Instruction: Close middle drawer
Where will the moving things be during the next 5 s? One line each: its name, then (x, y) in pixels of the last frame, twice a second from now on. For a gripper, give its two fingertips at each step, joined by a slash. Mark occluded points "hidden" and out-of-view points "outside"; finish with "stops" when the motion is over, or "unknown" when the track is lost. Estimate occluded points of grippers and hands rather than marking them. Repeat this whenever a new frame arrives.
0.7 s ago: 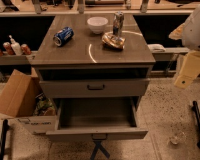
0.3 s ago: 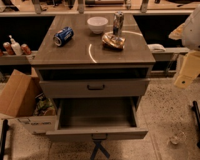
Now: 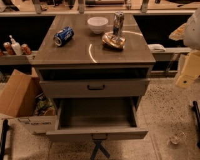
robot gripper with yellow fingers: (178, 90)/(170, 37) (156, 110)/(149, 66) (144, 122)/(137, 84) (136, 130)/(130, 96) (127, 138)/(123, 108) (127, 144)/(125, 130) (132, 154)/(129, 148) (131, 156)/(128, 151) (131, 154)/(128, 150) (131, 147)/(128, 143) (129, 139)/(126, 135)

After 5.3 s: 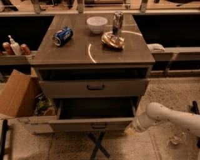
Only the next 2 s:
gray drawer with black handle: (97, 114) (97, 111) (97, 109) (96, 108) (96, 107)
robot gripper with yellow fingers: (127, 135)/(125, 131) (125, 130)/(123, 127) (124, 126)/(122, 122) (122, 120)/(120, 117) (120, 116)/(118, 112)

